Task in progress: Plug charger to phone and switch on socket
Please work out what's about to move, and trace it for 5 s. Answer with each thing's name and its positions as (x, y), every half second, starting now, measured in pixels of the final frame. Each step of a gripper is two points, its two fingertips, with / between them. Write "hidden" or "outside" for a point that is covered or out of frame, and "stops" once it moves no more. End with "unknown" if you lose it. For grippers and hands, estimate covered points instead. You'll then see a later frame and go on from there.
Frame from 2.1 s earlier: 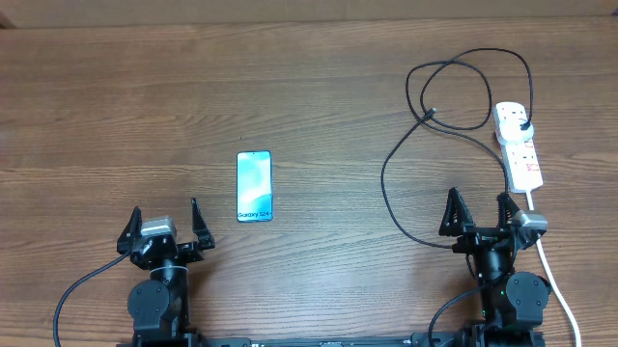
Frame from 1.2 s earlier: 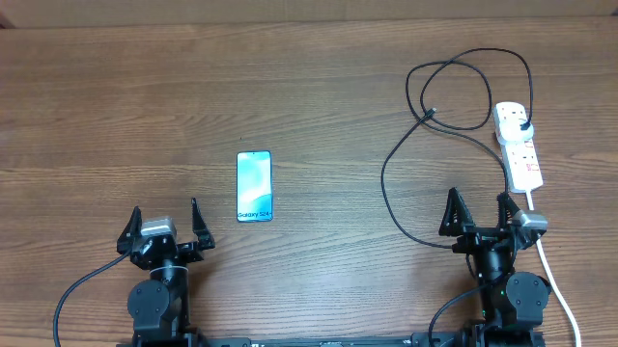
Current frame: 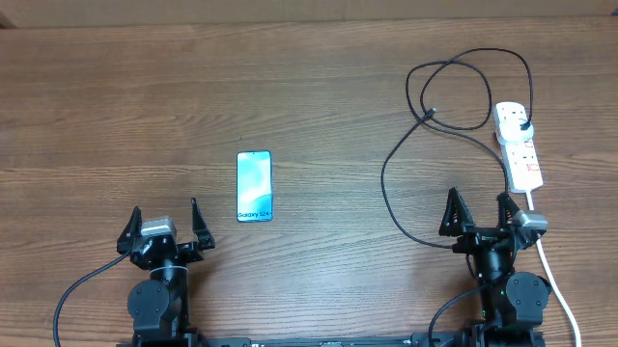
robot's left gripper: (140, 209)/(193, 201) (145, 208)/(198, 201) (147, 210)/(203, 208) (139, 189)/(199, 189) (175, 148)/(231, 150) (218, 158)/(267, 157) (227, 181)/(272, 177) (229, 193)/(272, 190) (229, 187)/(272, 183) (230, 186)/(272, 182) (233, 188)/(276, 186)

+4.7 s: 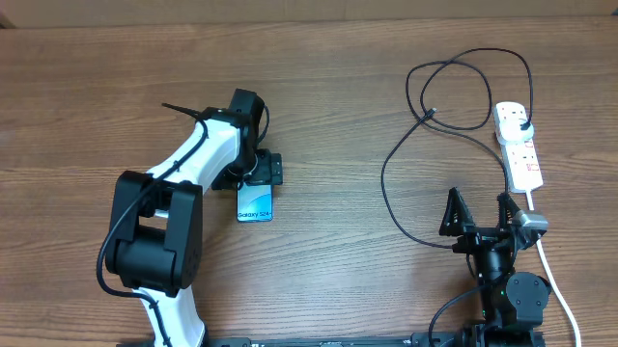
Galaxy smartphone: (254, 186) (254, 186) (253, 187) (251, 188) (254, 192) (264, 198) (280, 203) (289, 206) (286, 198) (295, 186) (302, 174)
robot's left gripper: (232, 186)/(275, 183) (233, 188)/(275, 185) (233, 190)/(270, 186) (235, 190)/(268, 186) (237, 197)/(270, 192) (248, 201)/(280, 195) (268, 206)/(298, 201) (278, 211)/(305, 200) (275, 206)/(297, 187) (290, 196)/(303, 171) (300, 185)/(305, 156)

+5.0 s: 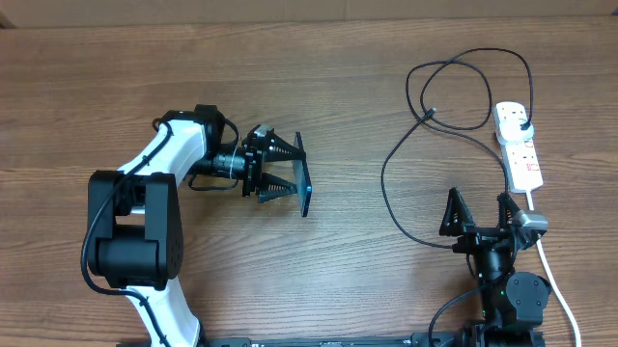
robot's right gripper: (455, 190)/(501, 194) (455, 190)/(501, 194) (455, 190)/(501, 194) (455, 190)/(501, 194) (455, 190)/(501, 194) (455, 190)/(501, 194) (455, 190)/(501, 194) (455, 190)/(501, 194) (452, 191)/(497, 193) (409, 219)/(430, 205) (411, 222)/(426, 205)

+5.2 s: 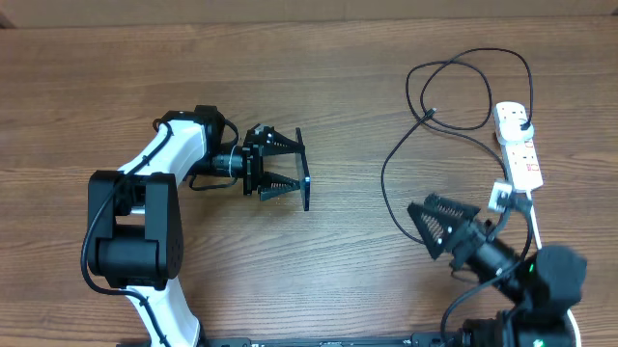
Galaxy smartphone: (303, 170) (303, 170) (303, 170) (303, 170) (303, 169) (303, 168) (303, 168) (301, 170) (296, 177) (313, 177) (364, 174)
robot's left gripper: (302, 181)/(304, 149) (302, 181)/(304, 149) (302, 181)/(304, 149) (302, 180)/(304, 149) (302, 180)/(304, 149) (302, 180)/(304, 149) (302, 180)/(304, 148) (302, 179)/(303, 148) (300, 185)/(303, 144) (280, 171)/(282, 134) (249, 150)/(252, 122)
robot's right gripper: (412, 205)/(428, 196) (372, 193)/(407, 183) (305, 221)/(343, 197) (284, 209)/(331, 189) (283, 190)/(333, 180) (289, 183)/(321, 178) (294, 184)/(311, 181) (303, 182)/(307, 181) (303, 183)/(304, 183) (326, 188)/(326, 188) (379, 191)/(379, 191)

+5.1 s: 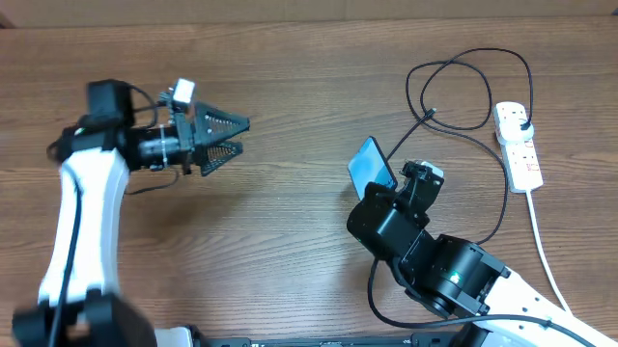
Galaxy smartphone: (375, 173) (334, 163) (305, 155) (298, 163) (294, 169) (293, 172) (292, 166) (291, 163) (276, 166) (269, 168) (289, 169)
robot's left gripper: (241, 146)/(248, 124) (233, 175)/(250, 154) (251, 191)/(266, 151) (276, 186)/(293, 143) (279, 181)/(291, 143) (289, 175)/(298, 145) (294, 159)/(296, 153) (291, 158)/(291, 157) (275, 161)/(275, 160) (269, 167)/(269, 167) (295, 166)/(295, 166)
robot's right gripper: (374, 189)/(374, 189) (319, 169)/(319, 169) (310, 164)/(310, 164) (305, 172)/(305, 172) (303, 182)/(303, 182) (293, 177)/(293, 178) (297, 168)/(297, 169) (292, 165)/(293, 186) (309, 180)/(315, 212) (341, 190)/(356, 227) (363, 203)/(398, 238)

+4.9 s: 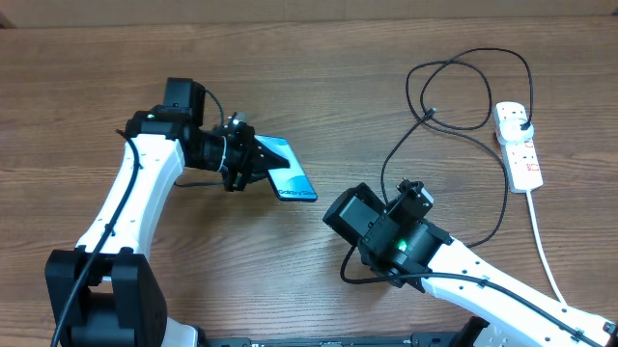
Galaxy smartphone: (286, 169) (301, 171) (301, 171) (301, 171) (301, 171) (301, 171) (301, 171) (300, 170) (299, 162) (302, 143) (303, 131)
black charger cable: (456, 134) (456, 134) (456, 134) (456, 134) (456, 134) (456, 134) (456, 134) (456, 135) (455, 139) (454, 145) (454, 149)
robot's left gripper: (288, 166)/(288, 165) (305, 166)/(305, 166) (305, 166)/(306, 165) (306, 166)/(306, 165) (306, 166)/(306, 165) (306, 166)/(306, 165) (305, 166)/(305, 165) (304, 165)/(304, 164) (302, 166)/(302, 165) (305, 146)/(305, 146) (308, 116)/(308, 116)
robot's right gripper: (356, 198)/(389, 233) (394, 194)/(430, 228) (418, 158)/(451, 191) (406, 149)/(439, 178) (393, 127)/(426, 152) (403, 114)/(428, 133) (402, 120)/(422, 134) (410, 130)/(415, 134) (404, 136)/(404, 136) (398, 155)/(398, 155) (367, 207)/(367, 207)

